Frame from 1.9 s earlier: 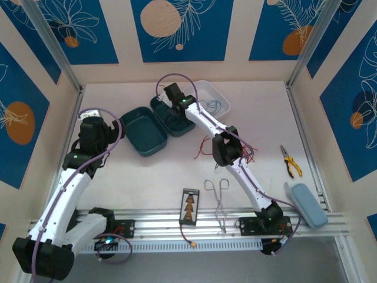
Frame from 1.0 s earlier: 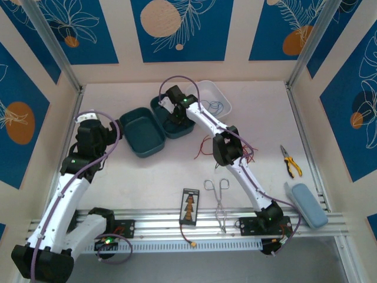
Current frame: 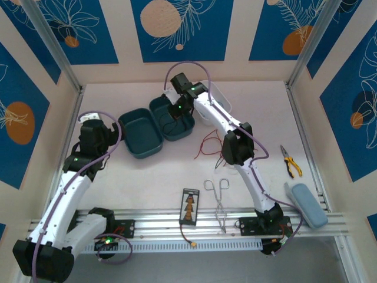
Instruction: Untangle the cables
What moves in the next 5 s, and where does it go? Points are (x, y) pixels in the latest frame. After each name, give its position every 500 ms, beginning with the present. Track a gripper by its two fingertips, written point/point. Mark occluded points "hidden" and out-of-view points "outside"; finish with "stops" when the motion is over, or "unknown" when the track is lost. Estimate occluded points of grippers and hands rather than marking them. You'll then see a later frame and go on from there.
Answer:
black cable: (230, 157) (230, 157) (230, 157) (230, 157) (230, 157) (229, 157) (229, 154) (227, 141) (220, 116) (222, 88) (195, 81)
red cable: (236, 154) (236, 154) (236, 154) (236, 154) (236, 154) (235, 154) (232, 153) (225, 155) (219, 156) stops
red cable: (232, 151) (232, 151) (232, 151) (232, 151) (232, 151) (231, 151) (227, 150) (222, 151) (221, 155) stops
robot's left gripper: (94, 133)/(116, 125) (94, 134)/(116, 126) (93, 134)/(115, 125) (101, 135)/(122, 127) (111, 138)/(131, 132) stops
robot's right gripper: (173, 115)/(173, 115) (177, 120)/(182, 117) (184, 110)/(192, 107) (225, 144)/(234, 144) (217, 164)/(226, 166) (218, 167)/(220, 168) (222, 156)/(222, 156) (225, 131)/(225, 131) (231, 102)/(231, 102) (230, 74)/(230, 74) (204, 64)/(204, 64)

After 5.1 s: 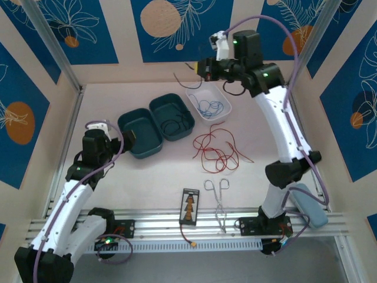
black cable: (190, 79) (179, 104) (173, 121) stops
robot's right gripper: (196, 68)/(196, 68) (176, 98)/(176, 98) (181, 121)/(181, 121) (180, 124)/(180, 124) (180, 127)/(180, 127) (173, 124)/(180, 122) (180, 114)/(189, 113) (172, 115)/(181, 113) (173, 123)/(174, 122) (168, 128)/(168, 128) (175, 127)/(179, 125)

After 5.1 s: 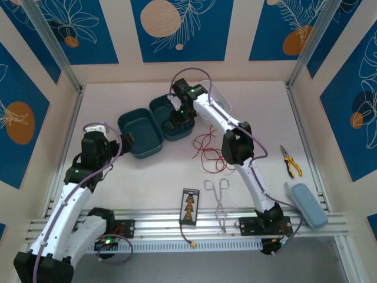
red cable: (216, 157) (216, 157) (216, 157) (216, 157) (216, 158) (217, 153) (220, 139) (223, 125) (220, 109) (185, 91) (135, 106)
red cable: (221, 156) (221, 156) (221, 156) (221, 156) (221, 156) (221, 153) (221, 147) (220, 148) (220, 152) (221, 158) (222, 159)
robot's left gripper: (106, 143)/(126, 136) (106, 143)/(126, 136) (143, 145)/(161, 145) (189, 160)/(204, 165) (202, 157)/(210, 161) (212, 150)/(212, 150) (220, 130)/(220, 130) (227, 115)/(227, 115) (219, 101)/(219, 101) (171, 81)/(171, 81) (117, 91)/(117, 91)
robot's right gripper: (175, 126)/(181, 123) (185, 114)/(194, 111) (218, 143)/(229, 143) (231, 152)/(243, 155) (230, 153)/(242, 157) (229, 151)/(240, 156) (229, 148)/(240, 152) (227, 154)/(237, 159) (230, 154)/(239, 159) (233, 155)/(241, 159) (235, 146)/(244, 151)

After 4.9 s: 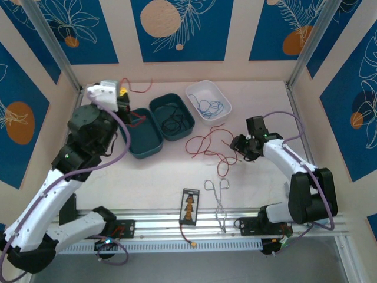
red cable: (134, 104) (136, 117) (137, 131) (142, 138) (149, 134) stops
red cable: (222, 159) (222, 159) (222, 159) (222, 159) (222, 159) (222, 159) (222, 159) (222, 159) (223, 157) (225, 150) (223, 139)
red cable: (213, 143) (213, 143) (213, 143) (213, 143) (213, 143) (213, 143) (213, 143) (213, 143) (214, 143) (219, 143) (221, 142)
robot's left gripper: (124, 90)/(124, 90) (123, 98)/(123, 98) (129, 119)/(129, 119) (141, 130)/(141, 130) (154, 124)/(154, 124) (156, 122)/(157, 122) (146, 122)/(151, 121) (131, 129)/(147, 125) (120, 120)/(141, 115) (120, 121)/(142, 117) (131, 120)/(151, 117)
robot's right gripper: (235, 147)/(244, 152) (234, 144)/(244, 149) (235, 144)/(245, 149) (236, 144)/(245, 149) (236, 145)/(245, 150) (232, 148)/(242, 152) (219, 162)/(229, 161) (220, 167)/(231, 166) (222, 164)/(227, 163) (226, 155)/(226, 155) (224, 145)/(224, 145)

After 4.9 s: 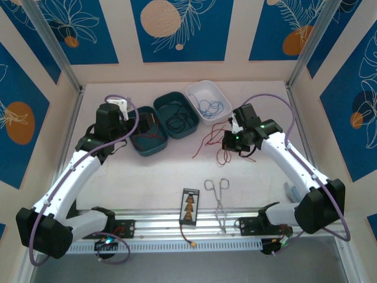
red cable: (224, 140) (220, 131) (216, 124) (218, 123) (221, 119) (218, 106) (174, 98) (149, 113) (147, 126) (148, 131) (148, 132)
robot's left gripper: (129, 120)/(149, 117) (138, 118)/(156, 117) (156, 115)/(170, 119) (205, 129)/(213, 139) (220, 122)/(220, 122) (212, 113)/(213, 113) (160, 99)/(161, 99) (140, 119)/(140, 119) (142, 133)/(143, 132) (142, 135)/(146, 133) (134, 128)/(149, 122)
robot's right gripper: (225, 147)/(225, 147) (224, 126)/(224, 126) (226, 120)/(226, 120) (227, 120)/(227, 120) (234, 123)/(234, 123) (234, 130)/(242, 134) (226, 132)/(238, 137) (226, 133)/(238, 138) stops

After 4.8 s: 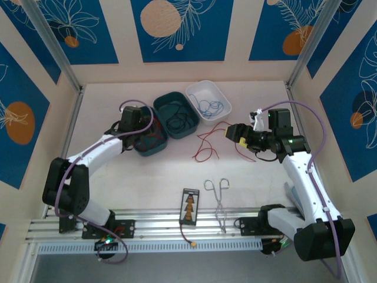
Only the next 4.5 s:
red cable: (218, 143) (218, 143) (218, 143) (218, 143) (218, 143) (218, 143) (218, 143) (218, 143) (221, 146) (225, 147)
robot's left gripper: (138, 129)/(151, 124) (131, 129)/(146, 124) (142, 127)/(142, 127) (151, 131)/(151, 131) (143, 129)/(153, 129) (133, 125)/(154, 124) (125, 126)/(146, 122) stops
robot's right gripper: (226, 134)/(238, 141) (225, 134)/(238, 141) (224, 133)/(237, 140) (224, 137)/(238, 143) (225, 138)/(240, 145) (227, 141)/(241, 146) (212, 149)/(225, 149) (203, 146)/(214, 142) (214, 142)/(215, 141) (228, 137)/(229, 136)

